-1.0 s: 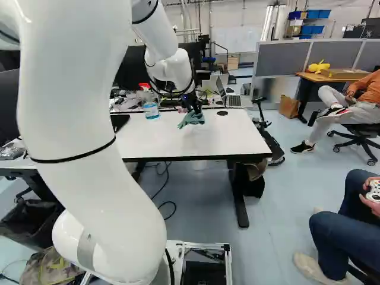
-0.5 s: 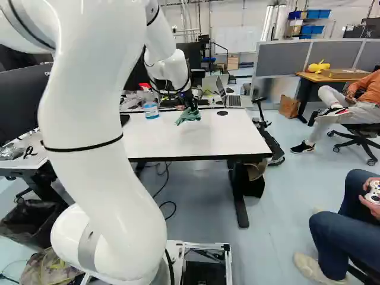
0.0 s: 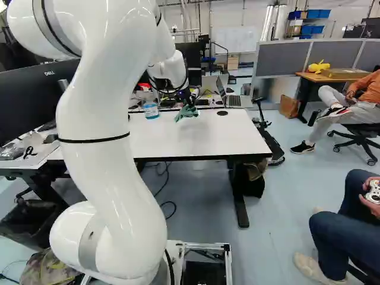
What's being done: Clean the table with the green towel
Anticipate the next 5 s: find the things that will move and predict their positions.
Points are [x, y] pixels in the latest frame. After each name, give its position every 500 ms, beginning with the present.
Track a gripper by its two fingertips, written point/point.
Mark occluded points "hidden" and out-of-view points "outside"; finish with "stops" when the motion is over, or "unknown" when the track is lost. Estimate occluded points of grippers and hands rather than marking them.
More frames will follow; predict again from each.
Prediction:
green towel: [187, 113] [186, 119] [185, 126] stops
robot's right gripper: [190, 113]/[194, 113] [185, 112]/[193, 113] [178, 110]/[199, 111] [178, 111]/[199, 112] [177, 112]/[198, 113] [176, 114]/[197, 115] [173, 118]/[195, 119] [170, 124]/[193, 125] [166, 130]/[191, 130] [164, 134]/[189, 134] [162, 136]/[189, 136]

